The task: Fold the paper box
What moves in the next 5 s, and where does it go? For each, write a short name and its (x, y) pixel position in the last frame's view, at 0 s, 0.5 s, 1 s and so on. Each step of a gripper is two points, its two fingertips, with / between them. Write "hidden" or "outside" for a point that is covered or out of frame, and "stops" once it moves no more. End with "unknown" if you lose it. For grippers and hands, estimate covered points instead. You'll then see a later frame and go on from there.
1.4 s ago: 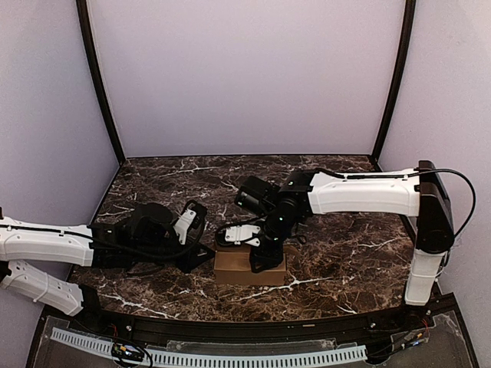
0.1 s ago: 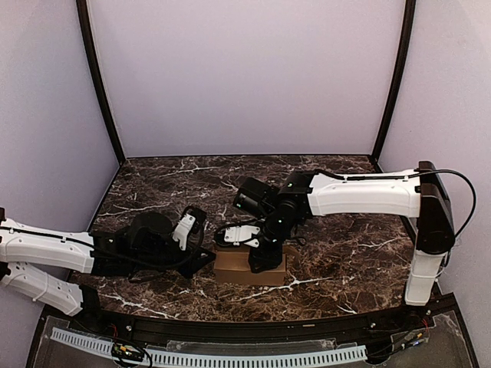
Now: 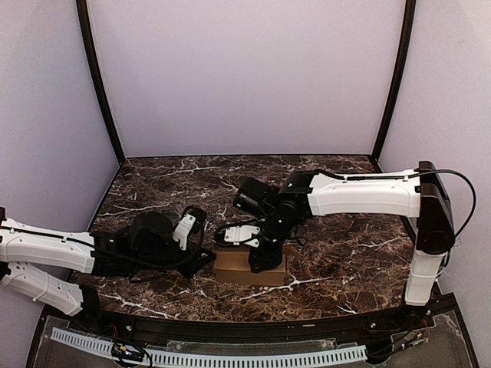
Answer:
robot's right gripper: (254, 271)/(256, 257) (254, 271)/(256, 256) (254, 272)/(256, 256) (252, 276)/(254, 253) (255, 263)/(261, 233) (293, 266)/(309, 237) (294, 257)/(304, 242) (289, 260)/(296, 246) (293, 274)/(298, 259) (288, 264)/(292, 255) (287, 259)/(288, 259)

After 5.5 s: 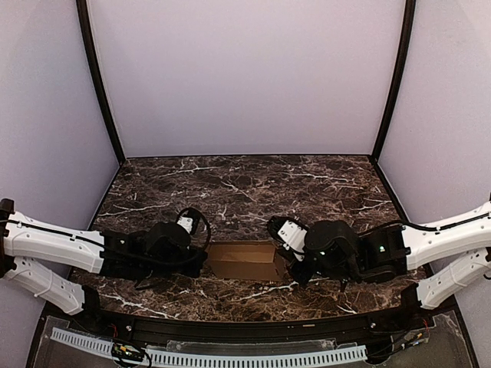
brown cardboard box: (245, 261) (245, 259) (245, 257) (246, 255) (250, 257) (256, 262) (257, 262) (257, 262) stops
robot's left gripper: (206, 257)/(207, 257) (207, 257)/(207, 257) (208, 257)/(208, 257) (211, 259)/(212, 259) (214, 260)/(215, 260) (219, 260)/(220, 260) stops
robot's right gripper: (277, 252)/(277, 251) (270, 249)/(271, 249) (271, 246)/(271, 246) (274, 240)/(274, 240) (279, 242)/(279, 242) (294, 254)/(294, 253) (289, 251)/(289, 251) (291, 258)/(292, 258) (291, 258)/(291, 258) (292, 261)/(293, 260) (288, 265)/(293, 264)

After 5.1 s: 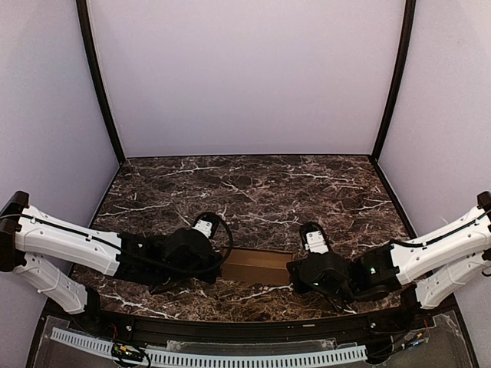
robot's left gripper: (221, 259)/(222, 260) (222, 260)/(223, 260) (223, 260)/(224, 260) (223, 260)/(224, 261) (221, 260)/(226, 262) (214, 262)/(226, 266) (225, 250)/(225, 250) (228, 260)/(228, 261) (230, 259)/(230, 259) stops
robot's right gripper: (287, 266)/(296, 264) (289, 260)/(309, 253) (284, 236)/(284, 236) (265, 248)/(265, 248) (261, 256)/(261, 256) (259, 258)/(260, 258) (259, 258)/(260, 258) (259, 259)/(259, 259) (268, 259)/(268, 259) (290, 266)/(291, 266) (297, 266)/(297, 266)

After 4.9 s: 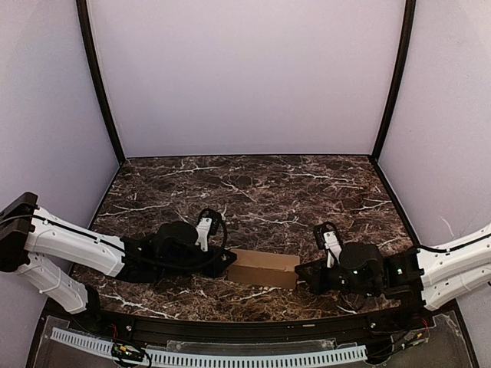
robot's left gripper: (234, 258)/(234, 258) (234, 258)/(234, 258) (234, 258)/(234, 258) (229, 257)/(231, 257) (223, 255)/(226, 257) (227, 292)/(227, 292) (232, 286)/(232, 286) (242, 269)/(242, 269) (253, 264)/(253, 264) (237, 268)/(238, 268) (216, 266)/(217, 266)
robot's right gripper: (297, 268)/(297, 268) (299, 253)/(299, 252) (293, 259)/(293, 259) (292, 250)/(293, 249) (297, 245)/(298, 245) (295, 247)/(295, 247) (275, 250)/(275, 250) (266, 257)/(266, 257) (261, 254)/(261, 254) (259, 244)/(259, 244) (260, 244)/(260, 243)

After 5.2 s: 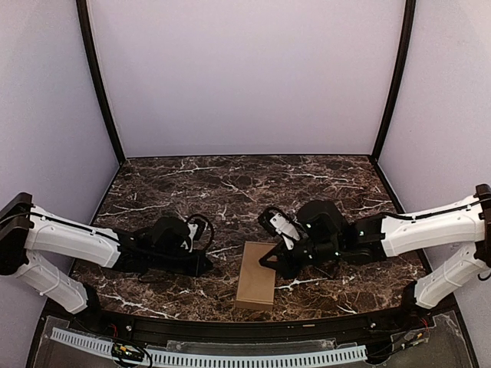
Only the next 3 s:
brown cardboard box: (257, 274) (256, 273) (256, 259) (256, 234) stops
robot's left gripper: (211, 265)/(211, 265) (202, 251)/(202, 251) (195, 248)/(195, 248) (191, 246)/(197, 248) (174, 202)/(204, 212) (140, 171)/(168, 170) (118, 168)/(143, 163)
robot's right gripper: (261, 263)/(261, 263) (263, 316)/(263, 316) (260, 295)/(260, 295) (266, 260)/(267, 259) (272, 224)/(295, 206) (331, 163)/(359, 160) (367, 141)/(395, 146)

